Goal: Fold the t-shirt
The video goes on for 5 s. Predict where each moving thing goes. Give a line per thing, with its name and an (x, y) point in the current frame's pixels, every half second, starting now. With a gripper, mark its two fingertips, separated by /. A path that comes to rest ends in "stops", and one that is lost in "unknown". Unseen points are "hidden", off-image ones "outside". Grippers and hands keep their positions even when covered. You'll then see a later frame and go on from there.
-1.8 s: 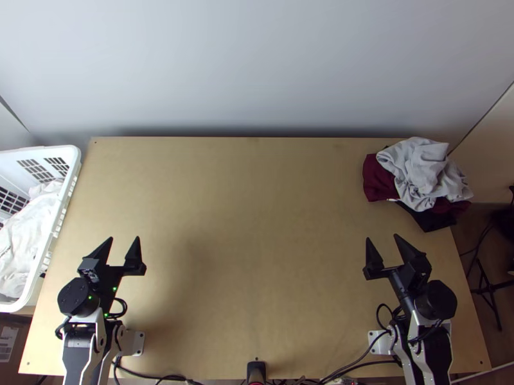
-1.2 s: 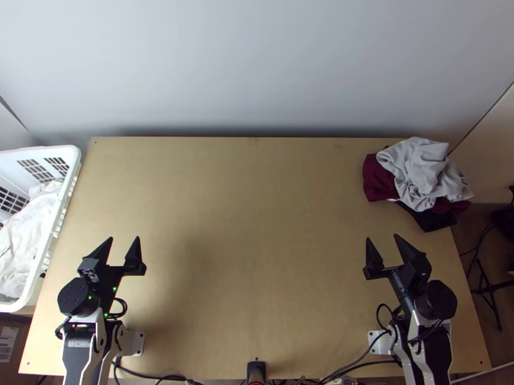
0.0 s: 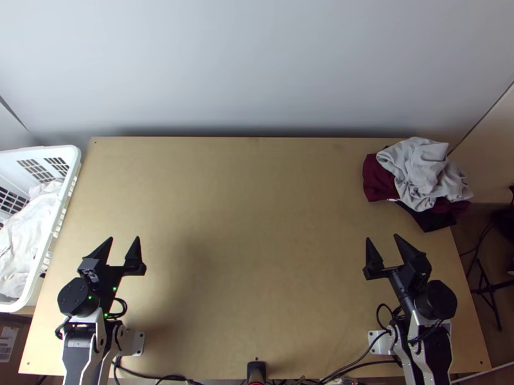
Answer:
robot's left gripper: (116, 240)/(143, 240) (116, 240)/(143, 240) (116, 240)/(143, 240) (114, 240)/(141, 240) (107, 241)/(136, 240) (109, 239)/(138, 239) (100, 220)/(131, 220) (90, 188)/(121, 186) (106, 154)/(136, 152) (122, 143)/(149, 140) (79, 153)/(107, 146)
robot's right gripper: (364, 239)/(393, 234) (364, 239)/(393, 234) (364, 239)/(393, 234) (361, 239)/(389, 235) (370, 238)/(401, 236) (371, 237)/(403, 235) (375, 221)/(407, 217) (372, 183)/(406, 178) (357, 159)/(389, 157) (342, 142)/(373, 140) (327, 155)/(358, 150)

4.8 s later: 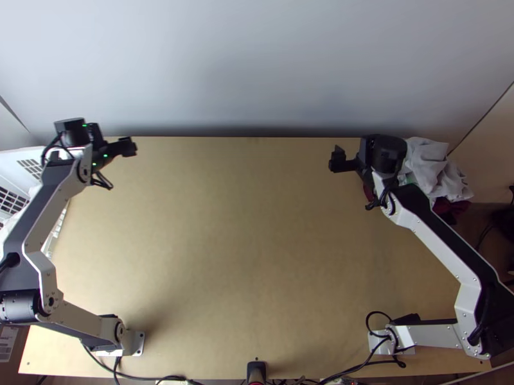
white printed t-shirt: (22, 239) (22, 239) (22, 239) (22, 239) (22, 239) (22, 239) (22, 239) (22, 218) (21, 191) (40, 166) (88, 142)
robot's left gripper: (103, 147)/(130, 142) (40, 165)/(67, 156) (21, 170)/(46, 159) (28, 172)/(51, 163) (16, 191)/(40, 183) (30, 204)/(53, 196) (49, 204)/(51, 203) (12, 179)/(12, 179) outside outside (59, 71)/(60, 71)
robot's right gripper: (332, 146)/(363, 142) (324, 164)/(354, 158) (320, 171)/(350, 162) (321, 176)/(351, 167) (321, 177)/(351, 168) (322, 177)/(351, 168) (320, 178)/(349, 169) (318, 178)/(347, 169) (312, 178)/(341, 167) (300, 194)/(327, 183) (295, 207)/(321, 197)

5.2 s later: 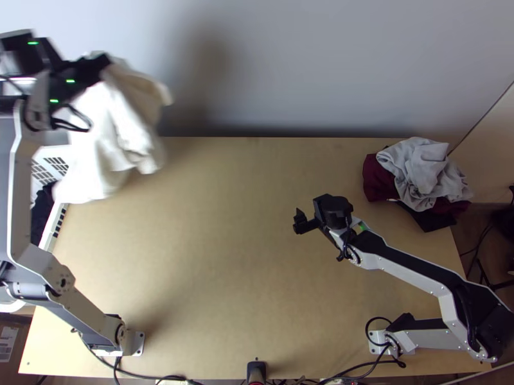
white printed t-shirt: (112, 133) (224, 133) (254, 131) (279, 143) (281, 148) (266, 147) (247, 146) (241, 154) (254, 175) (262, 180) (265, 171)
robot's left gripper: (103, 64)/(104, 64) (197, 64)/(197, 63) (246, 56)/(246, 56) (290, 79)/(290, 79) (281, 76)/(282, 76) (262, 66)/(262, 66) (230, 61)/(230, 61) (203, 96)/(206, 95) (189, 129)/(212, 126) (175, 147)/(200, 147) (193, 183)/(216, 191)
robot's right gripper: (295, 209)/(320, 199) (294, 212)/(319, 202) (283, 217)/(308, 206) (282, 220)/(306, 209) (254, 233)/(276, 219) (225, 218)/(245, 205) (226, 204)/(227, 204) (233, 201)/(233, 201) (258, 155)/(258, 155) (279, 90)/(279, 90) (287, 79)/(287, 78)

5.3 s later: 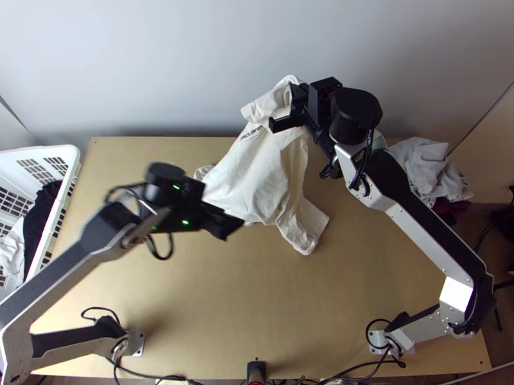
white printed t-shirt: (267, 173) (266, 173) (266, 172) (263, 172) (251, 171) (238, 174) (242, 185) (239, 186) stops
robot's left gripper: (224, 212)/(246, 224) (262, 215)/(287, 226) (270, 211)/(295, 222) (280, 223)/(281, 223) (222, 194)/(222, 194) (188, 198)/(196, 200) (194, 202)/(211, 198) (169, 205)/(186, 193) (177, 237)/(191, 221) (189, 248)/(204, 235) (191, 236)/(202, 222)
robot's right gripper: (290, 80)/(290, 80) (296, 78)/(296, 78) (294, 78)/(294, 78) (295, 80)/(295, 80) (302, 78)/(302, 78) (300, 106)/(300, 106) (301, 122)/(301, 122) (291, 120)/(291, 120) (289, 122)/(289, 122) stops

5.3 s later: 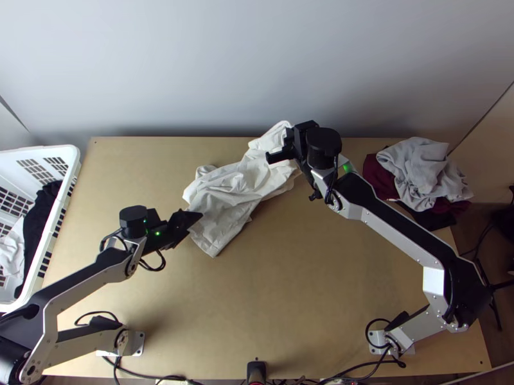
white printed t-shirt: (238, 188) (231, 184) (225, 180) (216, 172) (233, 130) (236, 106) (239, 87) (247, 136) (255, 192) (255, 203) (255, 209)
robot's left gripper: (194, 228)/(203, 215) (200, 229)/(200, 229) (171, 203)/(171, 203) (108, 135)/(108, 135) (94, 72)/(94, 72) (71, 49)/(71, 49) (60, 34)/(60, 34) (83, 90)/(83, 90) (164, 188)/(164, 188) (169, 220)/(169, 220) (167, 220)/(167, 220)
robot's right gripper: (285, 125)/(285, 125) (286, 126)/(287, 126) (298, 128)/(298, 128) (335, 139)/(335, 139) (370, 86)/(370, 86) (395, 53)/(396, 53) (406, 8)/(406, 8) (410, 93)/(410, 93) (354, 185)/(354, 185) (346, 239)/(346, 239) (344, 232)/(345, 232)

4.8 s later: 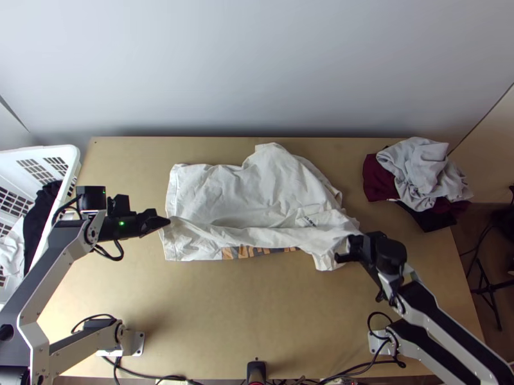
white printed t-shirt: (255, 209) (255, 209) (255, 209) (255, 209) (254, 208) (253, 207) (253, 203) (260, 187) (268, 171) (269, 211) (269, 243)
robot's left gripper: (169, 223)/(169, 223) (165, 221)/(165, 221) (161, 221)/(161, 221) (158, 220)/(158, 220) (156, 220)/(156, 220) (155, 218)/(155, 218) (151, 217)/(151, 217) (135, 199)/(135, 199) (98, 161)/(98, 161) (39, 148)/(39, 148) outside
robot's right gripper: (348, 233)/(348, 233) (328, 241)/(349, 235) (332, 245)/(357, 242) (334, 265)/(359, 260) (315, 272)/(338, 268) (312, 275)/(328, 271) (320, 262)/(321, 262) (335, 211)/(336, 211) (398, 135)/(399, 135) outside outside

